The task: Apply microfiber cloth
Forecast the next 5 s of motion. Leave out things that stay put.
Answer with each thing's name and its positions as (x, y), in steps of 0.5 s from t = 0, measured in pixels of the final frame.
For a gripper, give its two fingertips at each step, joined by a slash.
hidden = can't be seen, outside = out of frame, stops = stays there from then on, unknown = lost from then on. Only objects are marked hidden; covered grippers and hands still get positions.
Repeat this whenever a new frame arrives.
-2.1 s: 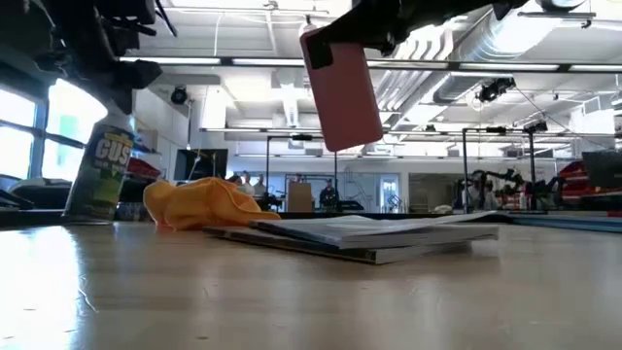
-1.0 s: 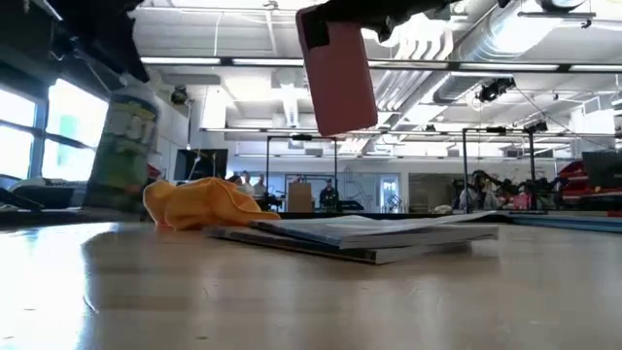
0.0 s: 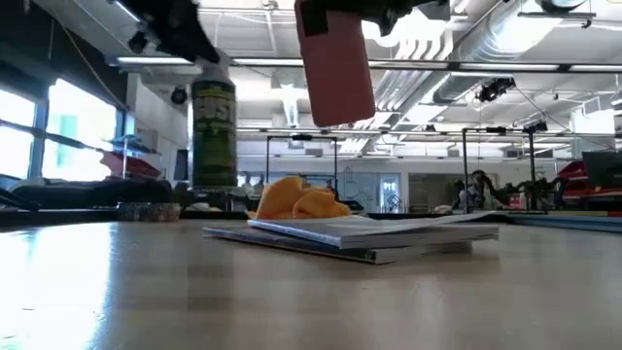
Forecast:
pink-cased smartphone: (335, 57) (308, 22) (295, 21) (293, 42) (291, 63) (288, 78) (285, 88) (282, 96) (279, 95) (274, 92) (269, 87)
air duster spray can: (214, 123) (124, 89) (93, 87) (102, 104) (110, 122) (115, 132) (116, 137) (116, 141) (110, 142) stops
left gripper: (218, 62)/(202, 65) outside outside outside (133, 41)/(114, 51) (136, 46)/(116, 55) (142, 54)/(120, 62) (146, 61)/(118, 70) (145, 61)/(102, 77) (139, 49)/(98, 79) (155, 32)/(119, 48)
right gripper: (315, 35)/(315, 23) outside outside outside (272, 52)/(283, 47) (271, 58)/(282, 53) (270, 69)/(280, 65) (268, 78)/(278, 74) (263, 76)/(274, 73) (259, 73)/(270, 69) (254, 68)/(265, 65)

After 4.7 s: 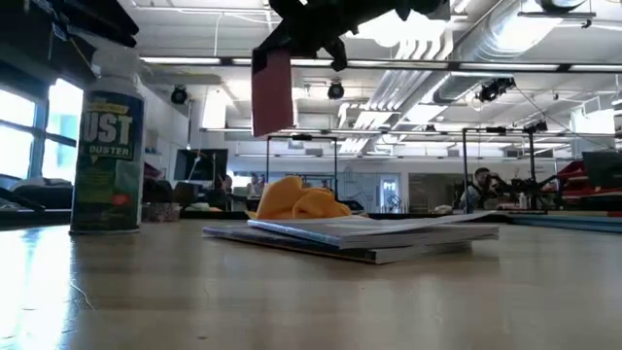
pink-cased smartphone: (272, 90) (267, 86) (274, 94) (278, 102) (275, 104) (269, 106) (266, 93) (267, 94) (262, 107) (258, 119) (252, 131)
left gripper: (136, 45)/(97, 80) (167, 23)/(133, 26) (168, 53)/(158, 50) (167, 49)/(158, 46) (159, 51)/(150, 48) (151, 55)/(143, 52) (153, 55)/(145, 52) (149, 55)/(141, 52) (149, 59)/(141, 56) (149, 62)/(142, 59) (150, 64)/(142, 61)
right gripper: (257, 72)/(268, 68) (252, 66)/(263, 63) (259, 77)/(269, 73) (263, 84)/(273, 79) (260, 85)/(271, 81) (256, 86)/(266, 83) (255, 74)/(266, 72) (255, 75)/(266, 73) (249, 87)/(261, 85) (244, 98)/(255, 97) (239, 109)/(251, 107)

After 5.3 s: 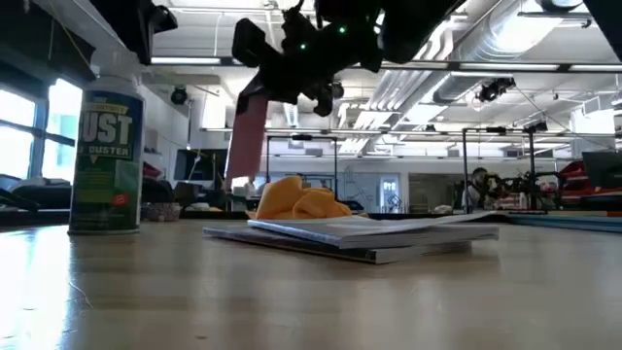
pink-cased smartphone: (247, 134) (241, 60) (268, 60) (264, 17) (254, 0) (248, 0) hidden hidden hidden hidden hidden
left gripper: (150, 64)/(142, 61) (150, 51)/(142, 48) outside outside outside outside (167, 10)/(162, 8) (166, 9)/(162, 7) (169, 5)/(166, 3) stops
right gripper: (239, 114)/(251, 112) (231, 41)/(243, 39) (245, 43)/(254, 35) (237, 12)/(244, 10) outside outside outside outside outside outside outside

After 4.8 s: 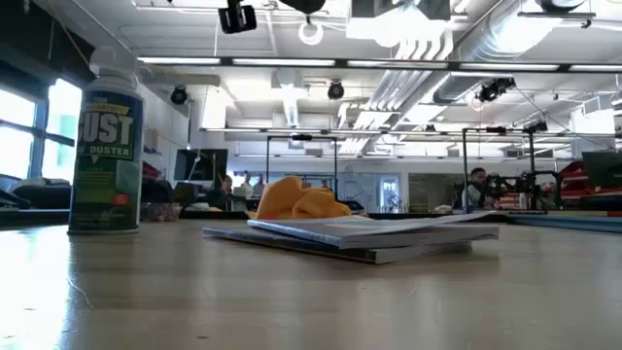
pink-cased smartphone: hidden (229, 0) (243, 14) (253, 9) (263, 4) (269, 31) (275, 65) (280, 100) (261, 105) (246, 102) (252, 91)
left gripper: (171, 2)/(168, 0) outside outside outside outside outside outside (193, 32)/(171, 44) (178, 46)/(166, 50) (164, 35)/(157, 33) (158, 49)/(151, 48)
right gripper: outside outside (243, 0)/(245, 5) (248, 0)/(247, 3) (254, 0)/(248, 0) (260, 21)/(253, 22) (267, 48)/(259, 50) (275, 74)/(265, 77) (260, 78)/(249, 81) (248, 77)/(237, 78) (255, 63)/(245, 63)

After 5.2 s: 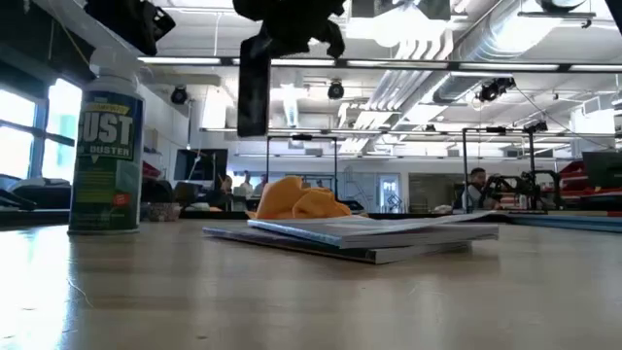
pink-cased smartphone: (255, 87) (258, 75) (240, 90) (238, 87) (238, 78) (244, 62) (242, 81) (238, 109) (234, 131) (230, 131) (226, 131)
right gripper: (258, 57)/(249, 57) (260, 45)/(252, 44) (247, 61)/(238, 60) (244, 59)/(236, 58) (245, 50)/(236, 49) (251, 33)/(242, 32) (249, 52)/(240, 50) (245, 80)/(236, 78) (241, 102)/(232, 100) (238, 103)/(229, 101) (235, 103)/(225, 101)

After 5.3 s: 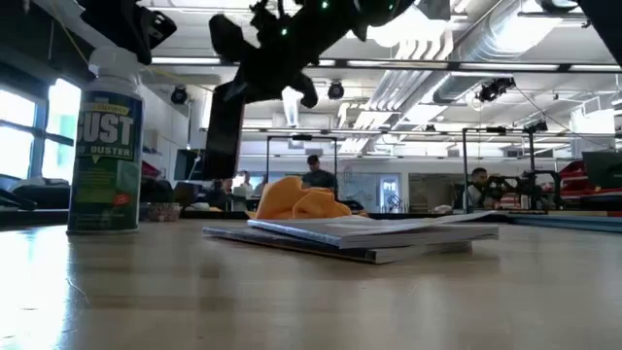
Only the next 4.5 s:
pink-cased smartphone: (224, 131) (243, 88) (246, 121) (269, 133) (298, 136) (332, 132) (375, 118) (391, 131) (405, 140) (404, 137)
left gripper: (150, 64)/(142, 62) (150, 64)/(142, 62) (149, 63)/(141, 61) (160, 50)/(145, 51) (175, 34)/(150, 37) (208, 41)/(175, 43) (270, 82)/(227, 78) (302, 132)/(261, 114) (306, 180)/(272, 155) (305, 209)/(277, 190)
right gripper: (233, 103)/(224, 101) (250, 63)/(239, 62) (248, 94)/(238, 95) (266, 107)/(256, 110) (291, 111)/(281, 114) (324, 107)/(314, 110) (372, 91)/(362, 93) (384, 106)/(374, 109) (396, 114)/(385, 118) (395, 111)/(384, 115)

